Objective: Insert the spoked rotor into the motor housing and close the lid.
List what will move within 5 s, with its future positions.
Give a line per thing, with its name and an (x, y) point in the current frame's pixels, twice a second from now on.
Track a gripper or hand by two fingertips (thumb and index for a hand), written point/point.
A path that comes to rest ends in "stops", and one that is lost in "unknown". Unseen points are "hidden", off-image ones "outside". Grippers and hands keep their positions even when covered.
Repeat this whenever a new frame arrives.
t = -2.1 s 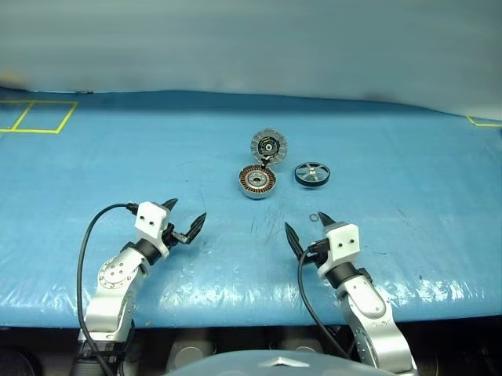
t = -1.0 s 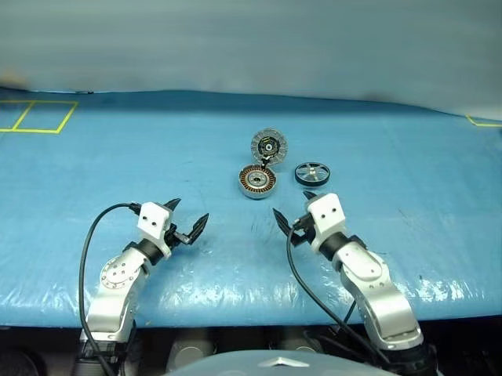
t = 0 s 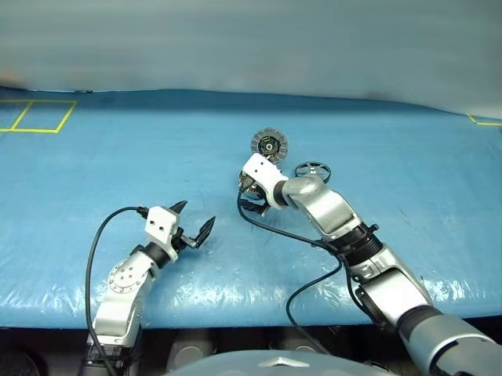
motor housing with copper coils: (257, 182) (259, 184) (252, 212) (248, 226) stops
round metal motor lid: (269, 146) (268, 150) (261, 175) (259, 188) stops
small metal washer: hidden (314, 218) hidden (311, 219) hidden hidden (314, 218) (312, 217) (300, 230) (265, 223) (247, 218)
left gripper: (187, 201)/(215, 216) (186, 201)/(214, 215) (183, 202)/(212, 216) (183, 201)/(212, 214) (184, 201)/(213, 215) (185, 201)/(213, 215) (187, 201)/(214, 215) (186, 202)/(213, 217) (185, 203)/(213, 218) (196, 209)/(222, 230) (211, 223)/(234, 249)
right gripper: (239, 201)/(256, 168) (248, 198)/(262, 172) (242, 227)/(257, 198) (238, 241)/(254, 211) (221, 246)/(245, 207) (267, 230)/(289, 205) (300, 216)/(329, 208) (302, 215)/(322, 212) (294, 230)/(305, 226) (261, 226)/(269, 219) (243, 220)/(251, 213)

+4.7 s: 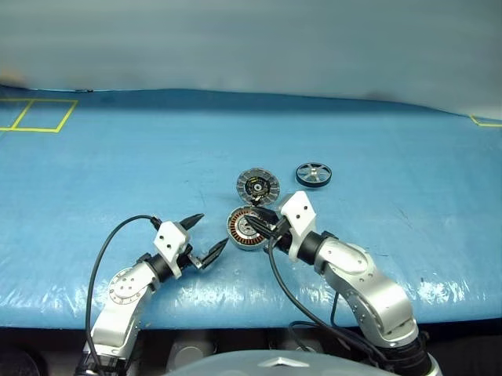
small metal washer: (248, 212) (246, 222) (247, 222) (244, 215) (247, 222) stops
left gripper: (204, 214)/(228, 238) (217, 229)/(238, 257) (216, 231)/(237, 259) (216, 232)/(236, 260) (216, 230)/(237, 258) stops
right gripper: (244, 216)/(251, 208) (243, 223)/(250, 217) (244, 223)/(251, 217) (240, 217)/(247, 209) (243, 223)/(250, 217) (244, 221)/(251, 215) (245, 223)/(252, 217) (246, 227)/(253, 220) stops

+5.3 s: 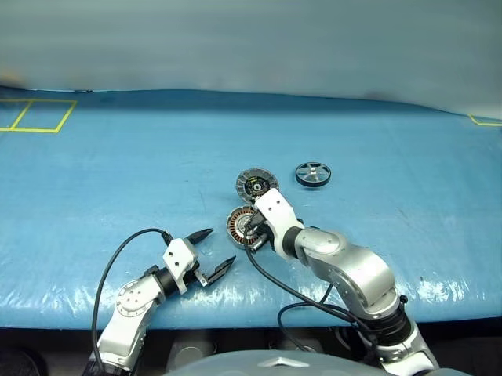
spoked rotor: (313, 175) (313, 175) (313, 175) (313, 175) (314, 175) (317, 176) (318, 181) (307, 199) (302, 202) (303, 202) (307, 202)
right gripper: (246, 227)/(253, 221) (253, 225)/(259, 218) (279, 209)/(287, 200) (313, 181)/(329, 166) (302, 179)/(329, 165) (302, 182)/(333, 169) (301, 189)/(333, 176) (286, 218)/(321, 197) (293, 209)/(316, 196) (302, 203)/(315, 196) (302, 203)/(312, 197)

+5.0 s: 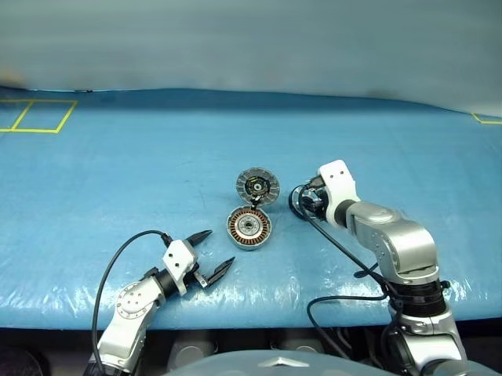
spoked rotor: (307, 202) (306, 202) (305, 201) (308, 196) (308, 198) (296, 205) (257, 220) (257, 222) (256, 222) (249, 224) (248, 224)
left gripper: (212, 230)/(235, 256) (212, 230)/(235, 256) (211, 230)/(235, 255) (211, 229)/(234, 254) (211, 229)/(234, 254) (209, 227)/(232, 252) (206, 224)/(229, 248) stops
right gripper: (302, 203)/(312, 197) (300, 207)/(310, 198) (300, 207)/(308, 199) (304, 202)/(312, 194) (304, 204)/(311, 197) (296, 211)/(303, 199) (260, 228)/(265, 211) (260, 229)/(265, 213) (260, 230)/(266, 212) (257, 233)/(266, 208) (256, 229)/(261, 216)

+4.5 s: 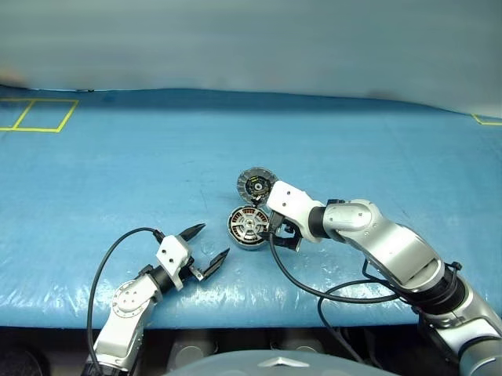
left gripper: (206, 224)/(229, 248) (206, 224)/(229, 249) (206, 224)/(230, 249) (207, 222)/(231, 248) (207, 224)/(231, 248) (208, 223)/(231, 248) (209, 222)/(232, 247) (209, 222)/(233, 247) (209, 221)/(233, 247) (210, 223)/(234, 249) (215, 230)/(236, 257)
right gripper: (257, 233)/(266, 208) (256, 229)/(261, 216) (253, 226)/(256, 223) (250, 230)/(253, 227) (255, 226)/(256, 223) (253, 219)/(254, 216) (246, 218)/(248, 215) (240, 218)/(242, 215) (248, 217)/(249, 214) (283, 205)/(284, 202) (273, 169)/(274, 166)

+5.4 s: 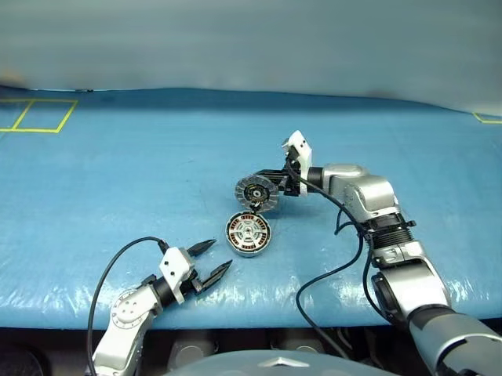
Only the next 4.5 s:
round metal motor lid: (256, 193) (251, 207) (247, 229) (248, 231) (249, 229) (249, 227) (249, 225) (254, 193) stops
left gripper: (217, 240)/(232, 260) (223, 247)/(224, 249) stops
right gripper: (253, 175)/(253, 173) (244, 198)/(245, 196) (238, 218)/(239, 216) (252, 211)/(253, 208) (273, 204)/(278, 197) (273, 228)/(286, 211) (274, 251)/(293, 224) (273, 252)/(293, 225) (273, 252)/(293, 225) (287, 228)/(301, 212)
human hand: outside outside (497, 225)/(475, 213) (426, 164)/(388, 155) (316, 118)/(288, 121) (279, 181)/(260, 179) (243, 244)/(232, 238) (268, 189)/(228, 186) (281, 173)/(253, 157) outside

